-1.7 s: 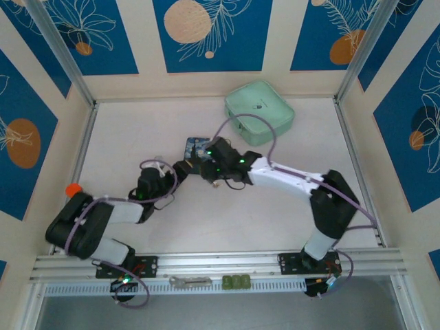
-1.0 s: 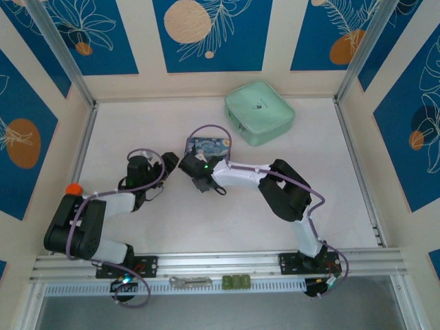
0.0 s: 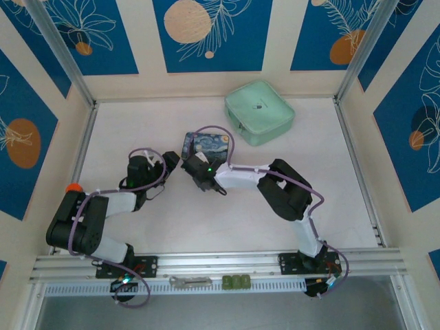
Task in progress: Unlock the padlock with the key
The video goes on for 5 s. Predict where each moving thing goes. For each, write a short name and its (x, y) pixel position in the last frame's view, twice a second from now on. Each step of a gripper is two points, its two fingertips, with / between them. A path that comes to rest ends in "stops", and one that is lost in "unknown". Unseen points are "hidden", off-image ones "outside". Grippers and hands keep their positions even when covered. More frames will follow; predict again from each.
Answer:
Starry Night tin box: (204, 152) (206, 151) (208, 149) (208, 147) stops
silver keys on a ring: hidden hidden (219, 182) (215, 178) (211, 173) (207, 168) (206, 170) (206, 173) stops
robot's left gripper: (170, 169)/(178, 156) (173, 151)/(183, 140) (185, 152)/(192, 147) (187, 153)/(194, 148) (186, 154)/(193, 148) (187, 151)/(194, 146) (189, 159)/(196, 153) (195, 159)/(198, 154) (198, 155)/(200, 152) (202, 155)/(202, 155) (202, 156)/(202, 155)
robot's right gripper: (210, 176)/(212, 175) (211, 174)/(212, 173) (208, 173)/(208, 172) (207, 170)/(207, 170) (203, 170)/(203, 170) (205, 160)/(206, 160) (204, 161)/(204, 161) (202, 165)/(202, 165) (203, 164)/(203, 164) (204, 164)/(204, 164) (206, 167)/(213, 165)

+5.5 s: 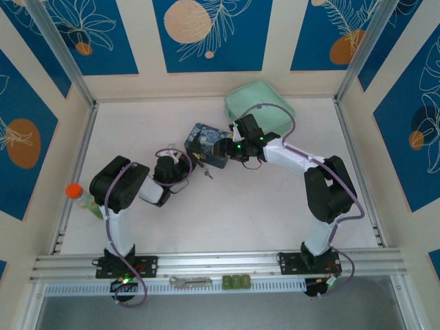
Starry Night tin box: (208, 145) (206, 144) (202, 144) (198, 145) stops
small black padlock: (200, 162) (199, 162) (196, 162) (191, 162) (189, 164) (191, 165) (200, 188) (209, 202) (216, 205) stops
silver keys on a ring: (208, 173) (207, 172) (205, 171) (200, 169) (196, 170) (197, 174) (203, 200) (208, 214) (212, 216) stops
robot's left gripper: (198, 157)/(198, 156) (196, 156)/(196, 156) (191, 155)/(191, 155) (186, 159)/(186, 158) (177, 155)/(177, 155) (183, 157)/(183, 157) (202, 175)/(202, 175) (215, 200)/(216, 200) (218, 198)/(228, 196) (184, 169)/(203, 165) (119, 156)/(144, 151)
robot's right gripper: (217, 152)/(230, 155) (223, 147)/(236, 152) (220, 145)/(233, 150) (216, 146)/(229, 152) (216, 145)/(229, 151) (218, 144)/(234, 149) (232, 160)/(255, 164) (238, 156)/(260, 161) (250, 155)/(272, 163) (277, 151)/(300, 157) (285, 158)/(308, 160)

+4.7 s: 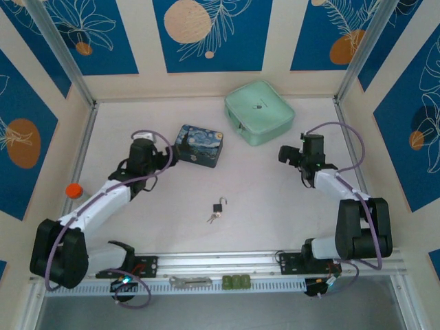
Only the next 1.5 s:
robot's left gripper: (151, 156)/(174, 151) (115, 164)/(140, 159) (126, 162)/(150, 162) (129, 157)/(153, 158)

